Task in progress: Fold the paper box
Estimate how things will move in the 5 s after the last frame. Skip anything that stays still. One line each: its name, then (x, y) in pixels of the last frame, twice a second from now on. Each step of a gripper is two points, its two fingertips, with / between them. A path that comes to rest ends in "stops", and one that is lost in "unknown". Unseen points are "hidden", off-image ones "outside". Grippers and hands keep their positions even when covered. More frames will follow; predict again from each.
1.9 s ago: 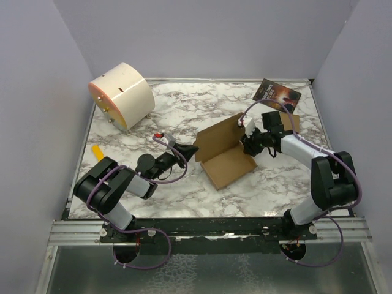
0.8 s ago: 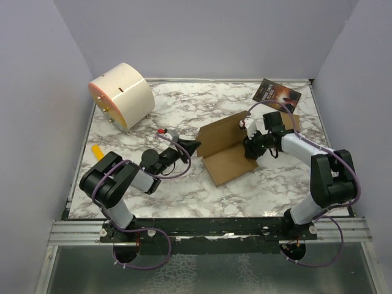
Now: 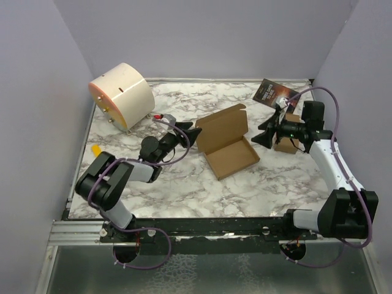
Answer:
small yellow block: (97, 153) (97, 153) hidden hidden (99, 153) (101, 152) (109, 155) (138, 156) (174, 158) (209, 159) hidden
robot's left gripper: (193, 122)/(200, 127) (156, 121)/(168, 122) (117, 147)/(130, 141) (95, 160)/(109, 152) (88, 152)/(102, 145) (94, 154)/(104, 147) (104, 153)/(108, 149) (133, 155)/(136, 152) (175, 156)/(177, 156) (212, 156)/(215, 159) (232, 153)/(236, 157)
robot's right gripper: (252, 139)/(258, 128) (248, 143)/(252, 133) (249, 142)/(253, 132) (251, 140)/(256, 129) (251, 144)/(256, 134) (253, 144)/(258, 134) (255, 143)/(260, 133) (255, 142)/(260, 132) (258, 143)/(262, 131) (259, 143)/(263, 133) (260, 142)/(266, 135)

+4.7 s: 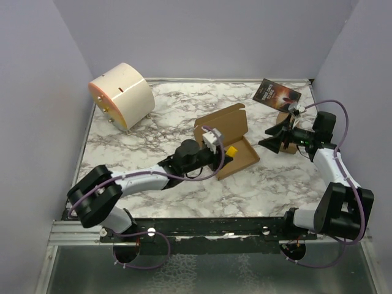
robot's left gripper: (227, 153)/(231, 157) (232, 153)/(236, 157) (228, 146)/(236, 155) (187, 128)/(203, 134) (179, 136)/(188, 136) (193, 138)/(199, 139) (197, 134)/(198, 134) (199, 133)/(199, 134) stops
robot's right gripper: (259, 141)/(265, 131) (260, 142)/(266, 135) (261, 142)/(268, 133) (264, 133)/(270, 115) (254, 124)/(255, 112) (253, 124)/(254, 115) (253, 125)/(254, 116) (253, 123)/(255, 109) (253, 124)/(254, 110) (248, 125)/(249, 115) (248, 123)/(249, 120)

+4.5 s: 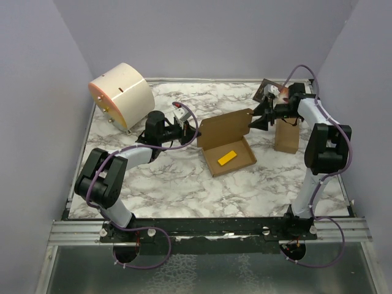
brown cardboard box with hinged lid: (226, 143) (226, 142) (226, 141) (226, 140) (225, 132) (224, 129) (224, 132) (223, 136) (223, 138) (223, 140) (222, 142)
small yellow block: (227, 158) (226, 159) (225, 159) (224, 159) (222, 152) (220, 149) (219, 151) (217, 154) (217, 156) stops
robot's left gripper: (201, 133)/(201, 133) (201, 133)/(201, 133) (202, 130)/(202, 130) (201, 128)/(201, 128) (199, 120)/(200, 120) (200, 117)/(200, 117) (201, 120)/(202, 120) (201, 123)/(201, 123) (202, 125)/(202, 125) (201, 128)/(201, 128) (200, 130)/(200, 130)
robot's right gripper: (248, 125)/(249, 115) (248, 123)/(249, 120) (251, 125)/(251, 124) (248, 123)/(248, 122) (245, 113)/(246, 112) (244, 113)/(245, 113) (245, 118)/(246, 118) (245, 121)/(246, 121) (246, 125)/(247, 125) (246, 127)/(247, 127) (244, 130)/(245, 130)

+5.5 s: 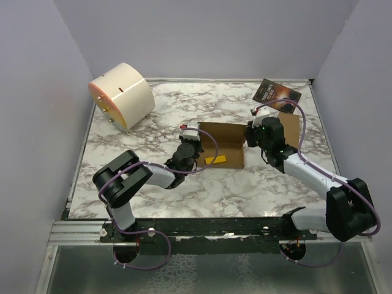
brown cardboard box with hinged lid: (221, 145) (221, 145) (219, 137) (217, 127) (215, 130) (214, 132) (214, 135) (214, 137) (215, 140) (217, 143) (218, 144)
small yellow block: (216, 160) (215, 160) (213, 153) (210, 143) (210, 144) (209, 145) (209, 146) (209, 147) (210, 149) (212, 151) (213, 151)
robot's left gripper: (200, 132)/(200, 132) (199, 134)/(199, 134) (196, 124)/(196, 124) (193, 116)/(193, 116) (193, 119)/(193, 119) (192, 121)/(192, 121) (193, 123)/(193, 123) (193, 125)/(193, 125) (196, 127)/(196, 127) (198, 128)/(198, 128) (199, 128)/(199, 128)
robot's right gripper: (244, 134)/(245, 133) (243, 134)/(245, 134) (239, 121)/(240, 121) (235, 114)/(236, 114) (234, 116)/(235, 116) (233, 118)/(234, 118) (235, 125)/(237, 126) (232, 129)/(236, 130) (226, 134)/(239, 134) (224, 142)/(242, 138) (226, 155)/(242, 150)

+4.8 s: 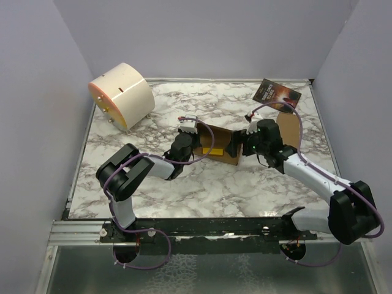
brown cardboard box with hinged lid: (217, 144) (218, 144) (218, 144) (218, 145) (218, 145) (219, 146) (219, 148) (221, 151) (223, 151) stops
small yellow block: (213, 151) (213, 151) (213, 151) (213, 152) (213, 152) (214, 153) (214, 154) (216, 157) (216, 159) hidden hidden
robot's left gripper: (199, 128)/(199, 128) (199, 128)/(199, 129) (199, 130)/(199, 130) (199, 130)/(199, 130) (199, 130)/(199, 130) (199, 130)/(200, 130) (190, 139)/(196, 140) (178, 139)/(186, 141) (198, 144)/(204, 146) (205, 151)/(210, 152) (206, 154)/(210, 155)
robot's right gripper: (226, 148)/(244, 144) (228, 159)/(243, 151) (229, 164)/(230, 142) (227, 142)/(230, 125) (227, 136)/(228, 128) (229, 133)/(229, 132) (230, 135)/(230, 133) (231, 143)/(231, 142) (233, 159)/(233, 157) (234, 165)/(234, 161) (235, 176)/(233, 163)

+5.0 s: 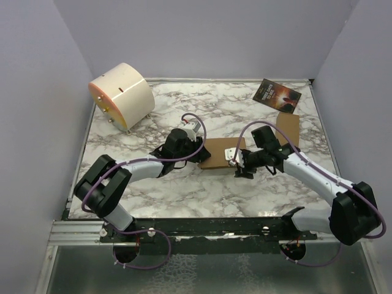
robot's left gripper: (206, 154)/(210, 155) (206, 154)/(210, 155) (206, 153)/(210, 154) (200, 148)/(208, 149) (196, 160)/(204, 159) (201, 160)/(206, 159) (202, 161)/(206, 160) (202, 162)/(206, 161) (199, 160)/(204, 159) (190, 159)/(201, 159) (189, 161)/(203, 160)
robot's right gripper: (235, 176)/(233, 162) (228, 162)/(229, 155) (239, 155)/(240, 153) (248, 150)/(252, 146) (245, 155)/(249, 152) (244, 155)/(248, 153) (244, 155)/(246, 154) (244, 156)/(246, 155) (245, 156)/(247, 154) (247, 149)/(248, 147) (240, 157)/(241, 156)

